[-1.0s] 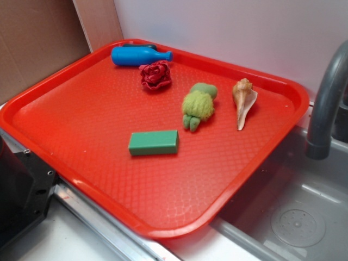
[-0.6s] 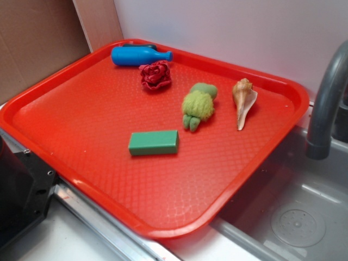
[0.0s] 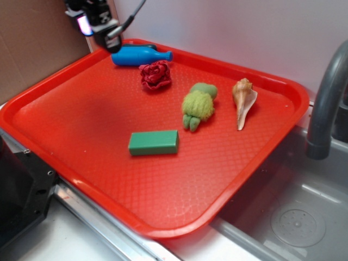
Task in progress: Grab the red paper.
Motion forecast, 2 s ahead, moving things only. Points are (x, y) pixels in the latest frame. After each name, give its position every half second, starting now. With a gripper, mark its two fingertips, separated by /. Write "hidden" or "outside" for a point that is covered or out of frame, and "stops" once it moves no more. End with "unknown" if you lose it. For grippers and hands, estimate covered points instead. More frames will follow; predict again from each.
crumpled red paper: (156, 75) (156, 75) (157, 78) (139, 85) (81, 45)
robot's right gripper: (92, 35)/(113, 47) (127, 46)/(150, 51) (157, 76)/(180, 78) (142, 89)/(159, 92) (87, 45)/(104, 47)

